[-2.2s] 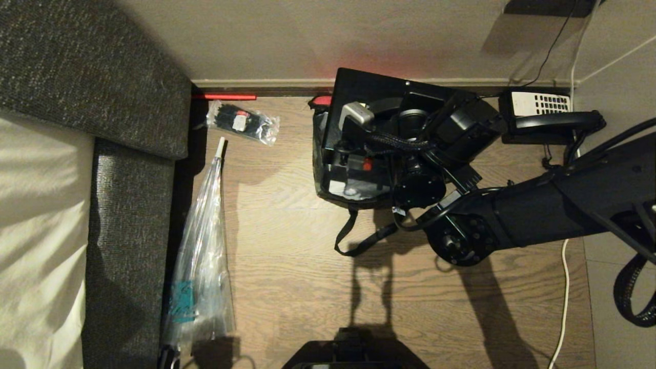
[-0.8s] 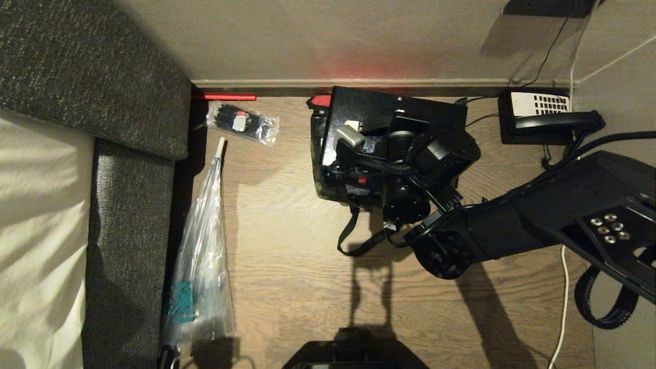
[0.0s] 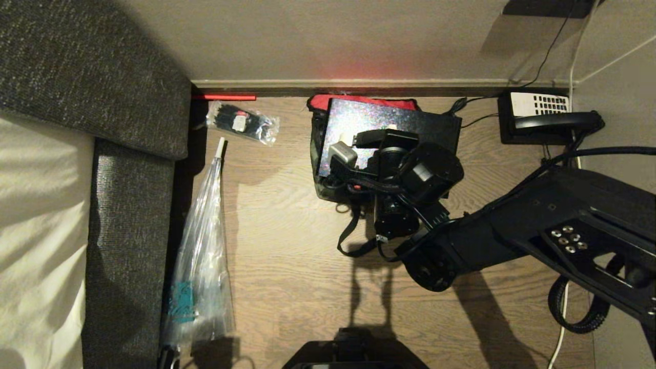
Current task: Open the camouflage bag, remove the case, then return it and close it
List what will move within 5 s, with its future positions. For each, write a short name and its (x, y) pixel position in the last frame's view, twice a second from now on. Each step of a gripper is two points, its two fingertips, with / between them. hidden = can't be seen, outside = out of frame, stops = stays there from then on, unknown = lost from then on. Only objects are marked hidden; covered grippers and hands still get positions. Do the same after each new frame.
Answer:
black case with handle: (384, 157) (387, 148) (390, 141) (390, 144) (389, 149) (386, 153) (382, 157) (379, 159) (377, 162) (370, 158) (363, 152)
robot's right gripper: (392, 120)/(393, 117) (396, 106)/(397, 102) (411, 84)/(413, 80) (409, 90)/(411, 86) (402, 97)/(404, 93) (396, 105)/(398, 101) (390, 111)/(391, 107) (385, 114)/(387, 110) (378, 118)/(379, 115) (369, 114)/(370, 111) (365, 107)/(367, 104)

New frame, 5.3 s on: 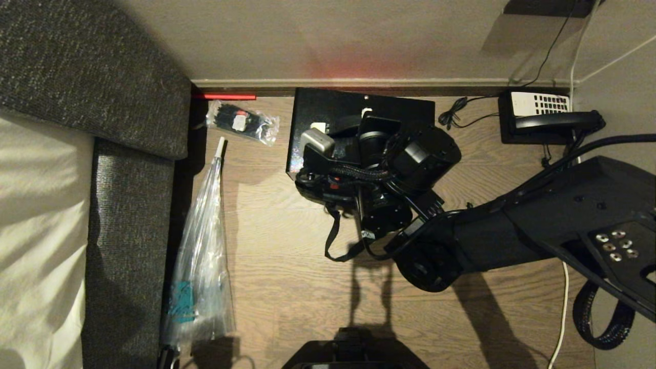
black case with handle: (360, 150) (358, 149) (357, 149) (359, 148) (364, 146) (369, 144) (371, 142) (373, 143) (376, 144) (378, 144) (380, 149)
robot's right gripper: (366, 100)/(367, 96) (366, 97)/(368, 93) (360, 100)/(362, 96) (367, 98)/(369, 94) (372, 95)/(374, 91) (378, 93)/(380, 89) (380, 89)/(382, 85) (384, 89)/(386, 85) (389, 90)/(391, 86) (391, 90)/(393, 86) (392, 96)/(394, 93)

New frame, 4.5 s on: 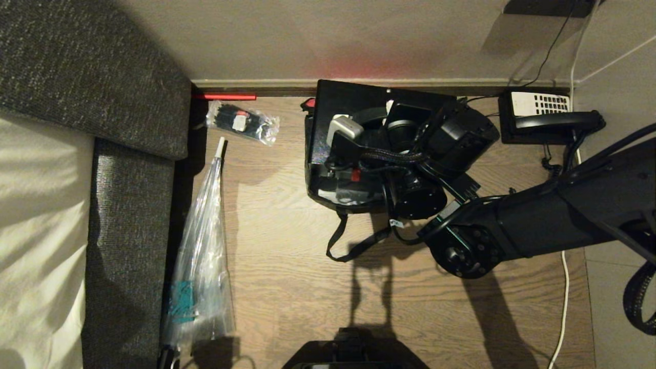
black case with handle: (378, 145) (380, 149) (380, 154) (378, 160) (374, 159) (370, 161) (368, 160) (367, 163) (367, 166) (365, 170) (363, 172)
robot's right gripper: (391, 90)/(393, 86) (391, 97)/(393, 93) (389, 105)/(391, 101) (383, 115)/(385, 111) (378, 113)/(380, 109) (373, 118)/(375, 114) (373, 113)/(374, 110) (370, 118)/(371, 115) (370, 126)/(371, 123) (364, 136)/(365, 133) (365, 143)/(367, 140)

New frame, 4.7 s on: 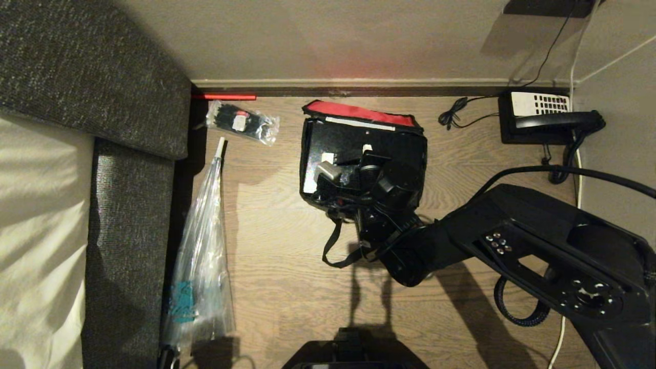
robot's right gripper: (364, 139)/(365, 136) (365, 145)/(367, 142) (361, 150)/(368, 135) (365, 148)/(375, 128) (403, 128)/(404, 127) (503, 116)/(505, 115) (538, 197)/(540, 197) (464, 140)/(465, 140) (442, 130)/(443, 134) (442, 109)/(445, 131) (443, 104)/(440, 134)

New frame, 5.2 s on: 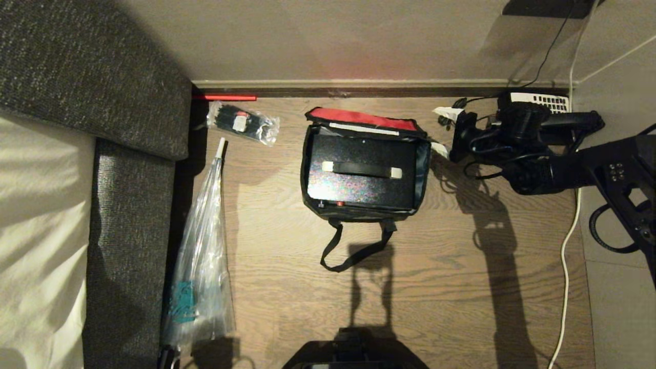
black case with handle: (362, 174) (362, 174) (362, 174) (362, 174) (363, 189) (363, 194) stops
camouflage bag with red lining: (366, 168) (366, 168) (366, 168) (366, 168) (366, 181) stops
robot's right gripper: (441, 104)/(437, 136) (450, 109)/(445, 145) (458, 104)/(452, 141) (455, 107)/(450, 144) (454, 107)/(449, 145) (451, 115)/(448, 151) (443, 124)/(441, 158) (434, 124)/(433, 156) (426, 125)/(423, 155) (421, 124)/(417, 146) (420, 132)/(419, 133)

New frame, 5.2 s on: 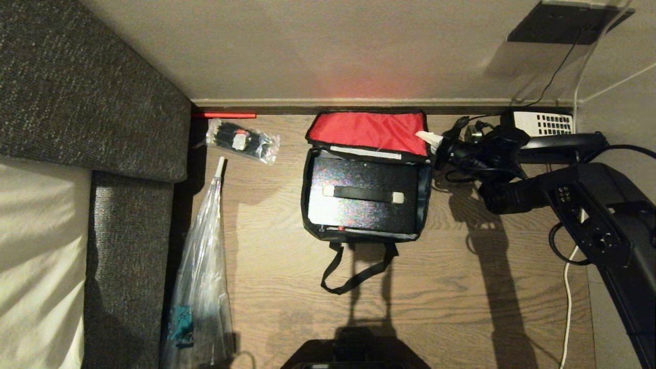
robot's right gripper: (420, 130)/(420, 132) (423, 126)/(423, 127) (427, 125)/(427, 126) (425, 135)/(425, 136) (424, 135)/(424, 136) (426, 127)/(425, 136) (432, 112)/(427, 131) (443, 104)/(429, 130) (457, 108)/(434, 140) (478, 134)/(449, 170) (502, 130)/(467, 165)

